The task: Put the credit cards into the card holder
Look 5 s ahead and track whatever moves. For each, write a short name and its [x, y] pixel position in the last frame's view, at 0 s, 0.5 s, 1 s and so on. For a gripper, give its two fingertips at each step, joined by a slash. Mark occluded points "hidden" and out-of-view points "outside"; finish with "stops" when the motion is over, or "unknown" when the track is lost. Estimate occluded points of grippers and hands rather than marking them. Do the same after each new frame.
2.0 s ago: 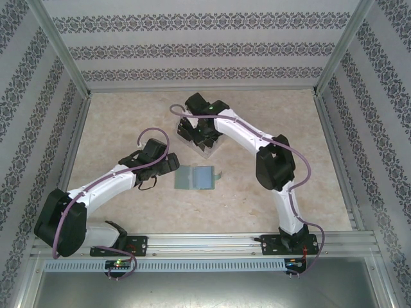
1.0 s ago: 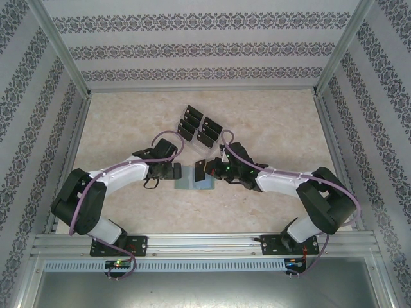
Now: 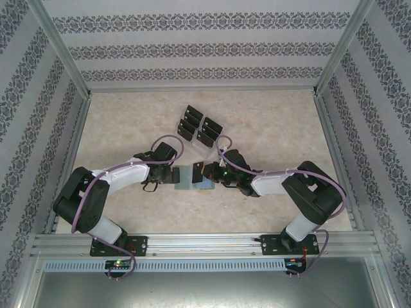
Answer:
black credit card: [198, 172] [196, 174] [195, 176] [195, 178] [192, 178] [192, 178] [195, 180] stops
robot's left gripper: [152, 178]/[174, 178] [151, 179]/[173, 178] [151, 179]/[173, 178] [151, 179]/[173, 178] [151, 180]/[173, 179] [149, 178]/[171, 177] [149, 171]/[172, 170] [154, 168]/[177, 167] [172, 169]/[195, 171] [183, 173]/[205, 176] [181, 175]/[203, 178]
robot's right gripper: [202, 171]/[203, 171] [201, 173]/[202, 173] [200, 176]/[200, 176] [200, 178]/[200, 178] [196, 178]/[196, 178] [191, 177]/[196, 179] [193, 178]/[202, 181] [193, 174]/[205, 178] [212, 170]/[213, 170] [216, 181]/[216, 181] [217, 180]/[217, 180]

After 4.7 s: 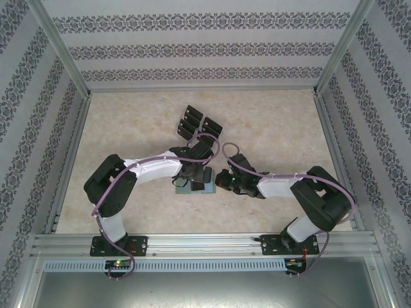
black credit card: [197, 181] [194, 181] [191, 181] [187, 183] stops
robot's left gripper: [183, 174]/[205, 177] [180, 175]/[202, 179] [174, 176]/[196, 180] [171, 176]/[193, 181] [169, 178]/[191, 182] [169, 172]/[191, 175] [156, 178]/[179, 180] [153, 184]/[175, 185] stops
robot's right gripper: [216, 181]/[217, 181] [217, 180]/[217, 180] [218, 180]/[218, 180] [218, 179]/[218, 180] [218, 179]/[218, 179] [216, 176]/[220, 179] [202, 170]/[209, 172] [201, 177]/[209, 179] [203, 180]/[211, 183] [198, 180]/[206, 183] [194, 181]/[202, 183]

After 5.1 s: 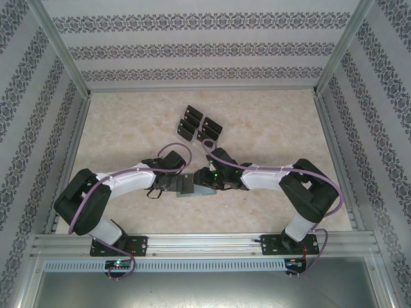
robot's right gripper: [194, 181]/[202, 183] [193, 178]/[201, 181] [198, 171]/[206, 173] [201, 173]/[210, 175] [199, 175]/[207, 177] [197, 175]/[205, 177] [201, 170]/[209, 172] [200, 174]/[209, 176] [194, 176]/[203, 178] stops

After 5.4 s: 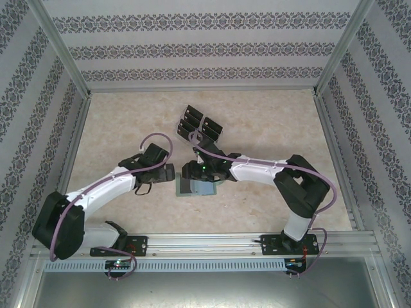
black credit card: [205, 139] [205, 139] [205, 139] [205, 139] [205, 139] [205, 139] [204, 137] [202, 135] [204, 143] [210, 167] [204, 172]
robot's left gripper: [146, 175]/[169, 173] [139, 176]/[162, 172] [151, 178]/[174, 176] [154, 178]/[177, 177] [153, 177]/[176, 176] [152, 177]/[175, 176] [152, 177]/[175, 176] [152, 177]/[175, 176] [152, 176]/[175, 176] [157, 178]/[179, 180] [155, 180]/[177, 184]
robot's right gripper: [184, 175]/[192, 176] [174, 178]/[182, 179] [206, 134]/[214, 135] [203, 129]/[210, 128] [203, 134]/[208, 131] [204, 137]/[208, 134] [205, 136]/[206, 135] [204, 133]/[204, 133] [202, 126]/[203, 126] [214, 165]/[214, 165] [208, 169]/[208, 169]

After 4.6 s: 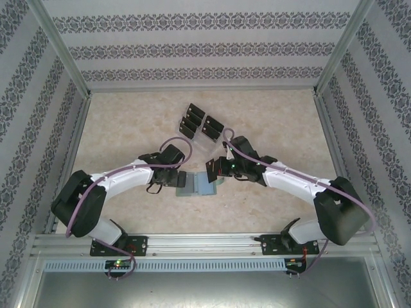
black credit card: [211, 171] [203, 172] [200, 176] [199, 179] [198, 180] [198, 181] [197, 181] [197, 181] [195, 180] stops
robot's left gripper: [157, 178]/[180, 181] [154, 180]/[177, 184] [153, 180]/[175, 183] [153, 180]/[175, 183] [153, 180]/[175, 183] [153, 180]/[175, 183] [151, 180]/[173, 183] [149, 178]/[172, 181] [148, 178]/[171, 181] [147, 179]/[170, 183] [146, 182]/[168, 186]
robot's right gripper: [214, 167]/[214, 167] [207, 170]/[208, 170] [205, 174]/[205, 174] [202, 177]/[203, 177] [205, 180]/[205, 180] [201, 179]/[202, 179] [201, 179]/[201, 179] [201, 179]/[201, 179] [199, 178]/[199, 178] stops

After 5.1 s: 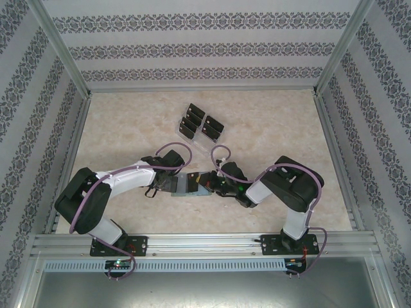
robot's left gripper: [146, 182]/[169, 186] [146, 182]/[169, 186] [147, 182]/[169, 186] [147, 182]/[169, 186] [147, 182]/[169, 186] [160, 170]/[183, 173] [173, 178]/[195, 182] [177, 179]/[199, 183] [178, 180]/[199, 185] [173, 180]/[195, 185] [171, 180]/[193, 185]
robot's right gripper: [197, 180]/[197, 180] [197, 182]/[197, 182] [192, 181]/[193, 181] [188, 179]/[192, 182] [190, 178]/[199, 184] [200, 178]/[208, 181] [212, 181]/[213, 181] [211, 186]/[211, 187] stops

